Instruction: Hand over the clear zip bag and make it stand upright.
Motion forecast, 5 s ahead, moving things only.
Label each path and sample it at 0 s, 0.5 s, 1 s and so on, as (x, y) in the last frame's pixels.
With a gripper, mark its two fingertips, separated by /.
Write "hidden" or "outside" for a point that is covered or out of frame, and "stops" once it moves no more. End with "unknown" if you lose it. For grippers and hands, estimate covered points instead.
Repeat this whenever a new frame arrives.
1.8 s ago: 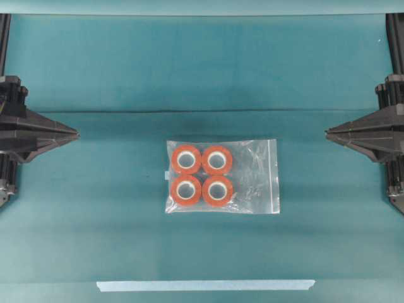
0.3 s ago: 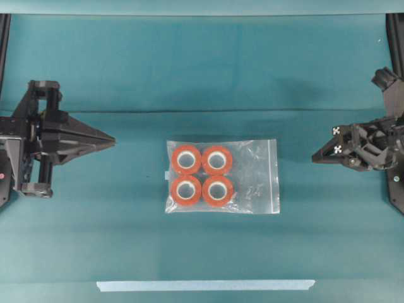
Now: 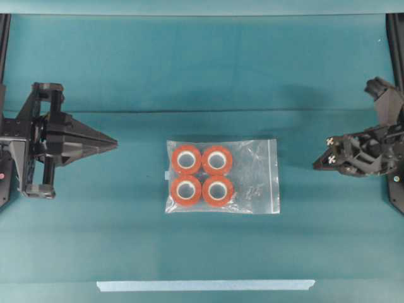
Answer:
clear zip bag with orange tape rolls: (222, 176) (222, 176) (222, 176) (222, 176) (222, 176) (222, 176) (222, 176) (221, 176) (220, 175) (218, 172) (216, 164)
robot's left gripper: (116, 143)/(116, 143) (116, 142)/(116, 142) (115, 142)/(115, 142) (113, 141)/(113, 141) (112, 142)/(112, 142) (110, 139)/(110, 139) (110, 140)/(110, 140) (110, 140)/(110, 140) (101, 140)/(101, 140) (95, 142)/(95, 142) (97, 143)/(97, 143)
robot's right gripper: (317, 164)/(319, 165) (294, 168)/(304, 169) (273, 161)/(298, 167) (265, 164)/(289, 170) (248, 171)/(273, 175) (241, 175)/(266, 179) (237, 178)/(261, 180) (248, 176)/(258, 178) (257, 174)/(259, 174) (243, 169)/(245, 169) (227, 154)/(229, 153)

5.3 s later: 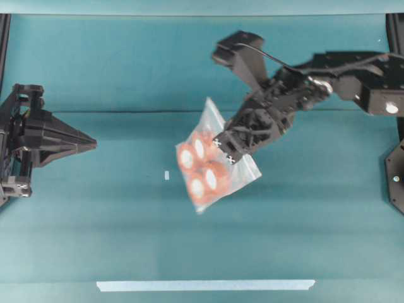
robot's left gripper: (96, 142)/(96, 142) (95, 127)/(93, 145) (94, 106)/(91, 152) (94, 107)/(92, 152) (93, 106)/(92, 151) (93, 107)/(92, 151) (107, 118)/(108, 160) (145, 132)/(148, 173) (171, 143)/(176, 181) (194, 148)/(200, 186) (199, 149)/(205, 185)
robot's right gripper: (223, 146)/(225, 145) (215, 146)/(216, 144) (220, 148)/(220, 145) (219, 150)/(219, 147) (212, 149)/(211, 146) (211, 148)/(211, 145) (212, 155)/(212, 152) (212, 153)/(212, 150) stops

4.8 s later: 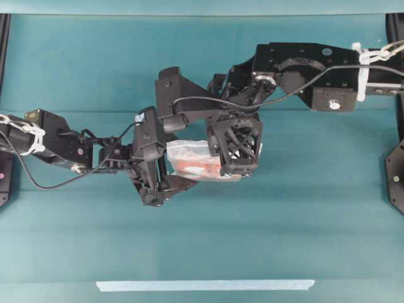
robot's left gripper: (198, 149)/(205, 186) (201, 158)/(204, 176) (198, 165)/(199, 174) (198, 169)/(199, 178) stops
robot's right gripper: (212, 152)/(212, 149) (213, 152)/(212, 149) (213, 153)/(213, 150) (213, 153)/(213, 150) (221, 174)/(215, 139) (213, 181)/(206, 139) (219, 162)/(215, 115) (239, 161)/(236, 112) (251, 159)/(248, 110) (269, 160)/(266, 110) (277, 162)/(275, 113)

